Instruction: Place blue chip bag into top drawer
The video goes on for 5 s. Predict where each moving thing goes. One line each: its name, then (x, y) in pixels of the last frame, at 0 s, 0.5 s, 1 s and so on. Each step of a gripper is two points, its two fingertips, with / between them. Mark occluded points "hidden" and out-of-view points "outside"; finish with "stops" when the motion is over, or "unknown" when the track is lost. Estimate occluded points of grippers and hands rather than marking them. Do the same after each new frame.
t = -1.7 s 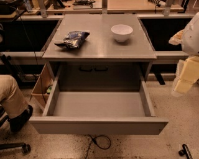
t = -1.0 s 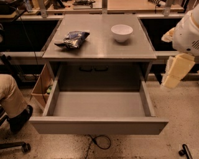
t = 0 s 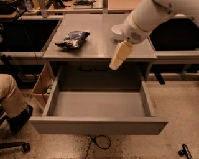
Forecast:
blue chip bag: (73, 40) (73, 40) (73, 40) (73, 40) (73, 40) (73, 40) (72, 40) (73, 40) (76, 40) (80, 42) (83, 45)
robot gripper: (113, 67)/(120, 33) (106, 63)/(115, 31) (99, 59)/(110, 29) (83, 51)/(96, 25) (66, 47)/(82, 25) (64, 50)/(79, 29) (67, 49)/(77, 34) (70, 46)/(75, 38) (75, 42)/(78, 37) (80, 40)/(83, 37) (86, 43)/(88, 40)

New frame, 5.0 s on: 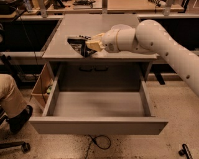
blue chip bag: (83, 45) (88, 46) (89, 55) (87, 68) (85, 80) (86, 91) (88, 95) (88, 95) (85, 94) (85, 96) (85, 98)
robot gripper: (86, 43)/(88, 40) (92, 44)/(95, 40) (93, 53)/(95, 49) (91, 66)/(93, 61) (89, 79)/(90, 74) (89, 90)/(90, 85) (90, 94)/(90, 90) (89, 94)/(90, 90) (86, 92)/(87, 88) (85, 99)/(85, 77) (88, 101)/(89, 67)

